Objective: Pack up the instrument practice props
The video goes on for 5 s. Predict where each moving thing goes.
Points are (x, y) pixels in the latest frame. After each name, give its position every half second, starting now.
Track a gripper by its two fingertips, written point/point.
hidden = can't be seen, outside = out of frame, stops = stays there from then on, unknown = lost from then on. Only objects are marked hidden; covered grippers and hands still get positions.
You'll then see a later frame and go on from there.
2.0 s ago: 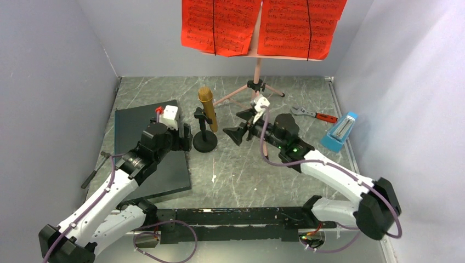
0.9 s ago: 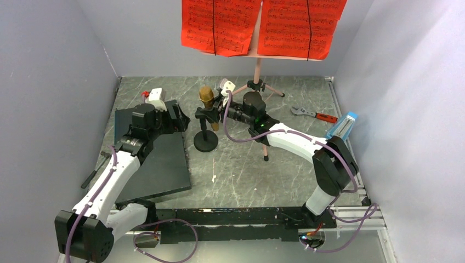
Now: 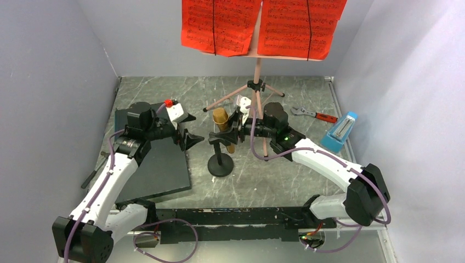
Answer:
gold microphone: (224, 129) (224, 134) (225, 136) (224, 137) (224, 138) (228, 139) (249, 138) (277, 133) (303, 135) (318, 144) (318, 143)
black microphone stand: (219, 157) (218, 161) (218, 163) (217, 164) (217, 164) (217, 164) (216, 162) (215, 160) (212, 158) stops
robot's left gripper: (196, 119)/(204, 138) (215, 136)/(216, 156) (217, 139)/(217, 157) (218, 142)/(219, 156) (217, 146)/(217, 155) (216, 145)/(217, 154) (215, 142)/(216, 152) (212, 134)/(216, 155) (205, 127)/(213, 147) (198, 123)/(210, 140) (197, 122)/(210, 139)
robot's right gripper: (215, 134)/(218, 126) (217, 141)/(218, 133) (216, 142)/(217, 134) (216, 144)/(217, 136) (216, 144)/(217, 136) (219, 144)/(220, 136) (238, 145)/(241, 137) (271, 132)/(278, 128) (302, 129)/(311, 128) (317, 138)/(325, 139) (315, 135)/(324, 136)

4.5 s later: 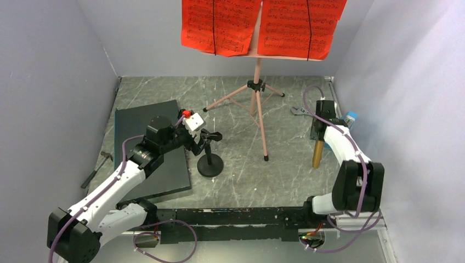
gold microphone: (319, 145) (318, 143) (313, 139) (311, 139) (316, 141) stops
black microphone stand: (210, 157) (210, 157) (210, 157) (209, 158) (209, 158) (209, 158) (209, 158) (210, 157) (220, 158) (252, 149) (292, 137)
robot's left gripper: (198, 123)/(210, 140) (197, 121)/(210, 139) (197, 121)/(210, 138) (197, 122)/(210, 139) (196, 118)/(210, 136) (160, 121)/(182, 124) (140, 132)/(162, 129) (141, 131)/(164, 129) stops
robot's right gripper: (317, 138)/(325, 139) (314, 135)/(324, 136) (310, 122)/(327, 124) (291, 114)/(312, 113) (257, 128)/(276, 117) (220, 145)/(232, 126) (206, 148)/(213, 129) (210, 146)/(213, 139) (218, 147)/(219, 144) (251, 134)/(254, 131) (297, 124)/(301, 123)

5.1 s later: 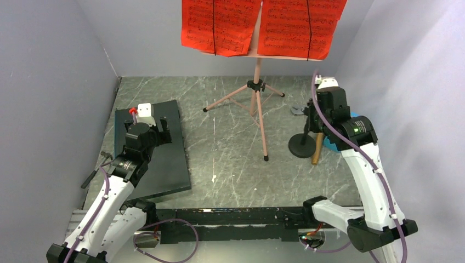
black microphone stand: (303, 135) (335, 151) (340, 153) stops
robot's left gripper: (145, 130)/(167, 128) (145, 130)/(167, 127) (146, 130)/(167, 128) (146, 130)/(168, 128) (146, 130)/(168, 128) (148, 130)/(169, 128) (162, 120)/(182, 123) (172, 80)/(191, 86) (185, 39)/(205, 46) (201, 20)/(217, 24) (207, 11)/(218, 14)
robot's right gripper: (313, 122)/(317, 121) (344, 138)/(348, 139) (352, 142)/(355, 145) (347, 136)/(363, 148) (348, 118)/(372, 132) (319, 101)/(344, 107) (293, 102)/(313, 96) (266, 93)/(283, 81) (243, 55)/(262, 51) (242, 38)/(259, 40) (240, 39)/(254, 41)

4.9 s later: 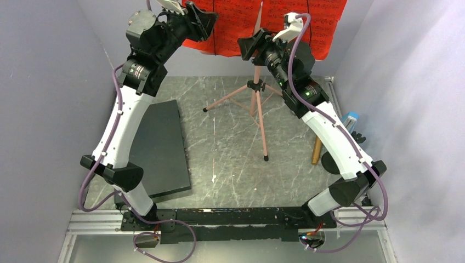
red sheet music page: (219, 26) (219, 26) (219, 26) (221, 27) (231, 27) (250, 36) (256, 60) (246, 93) (232, 139) (232, 167) (222, 175)
robot's left gripper: (206, 11)/(218, 14) (213, 15)/(220, 17) (219, 16)/(219, 16) (219, 19)/(219, 19) (217, 19)/(217, 19) (216, 18)/(216, 18) (205, 17)/(214, 20) (188, 25)/(208, 32) (163, 72)/(184, 79) (169, 111)/(189, 116) (172, 114)/(190, 118)
robot's right gripper: (240, 39)/(254, 41) (239, 39)/(252, 41) (243, 38)/(247, 38) (246, 38)/(246, 38) (259, 36)/(259, 36) (269, 59)/(269, 59) (269, 95)/(269, 95) (263, 125)/(263, 125) (250, 155)/(250, 155) (246, 173)/(246, 173) (247, 181)/(247, 181)

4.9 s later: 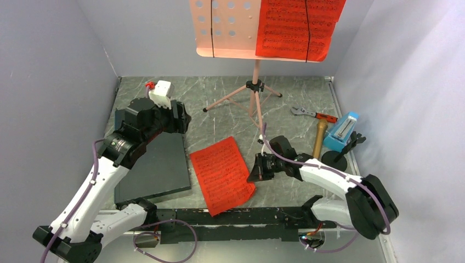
red sheet music page: (222, 176) (224, 166) (220, 171) (217, 174) stops
robot's left gripper: (171, 113)/(190, 117) (172, 115)/(190, 119) (174, 114)/(193, 118) (173, 114)/(192, 118) (178, 111)/(198, 116) (195, 93)/(213, 101) (220, 61)/(237, 71) (241, 38)/(258, 47) (249, 38)/(264, 45) (256, 42)/(267, 45) (262, 43)/(263, 43)
robot's right gripper: (248, 180)/(248, 180) (247, 174)/(247, 174) (245, 181)/(245, 181) (238, 182)/(240, 182) (240, 156)/(256, 154) (266, 112)/(289, 109) (294, 74)/(319, 71) (299, 46)/(323, 41) (302, 31)/(318, 27) (304, 29)/(307, 28) (307, 28)/(307, 28)

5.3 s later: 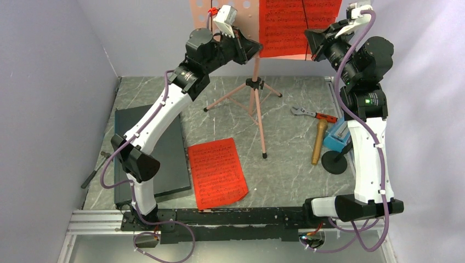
red sheet music page: (297, 27) (295, 28) (294, 28) (295, 29) (296, 30) (297, 31) (297, 31) (297, 31) (296, 31) (293, 32) (290, 34)
robot's left gripper: (262, 46)/(262, 46) (260, 44)/(260, 44) (259, 43)/(259, 43) (256, 44)/(256, 44) (252, 43)/(257, 45) (254, 37)/(264, 42) (253, 43)/(262, 46) (259, 47)/(264, 49) (256, 48)/(256, 48) (249, 47)/(249, 47) (238, 48)/(238, 48)

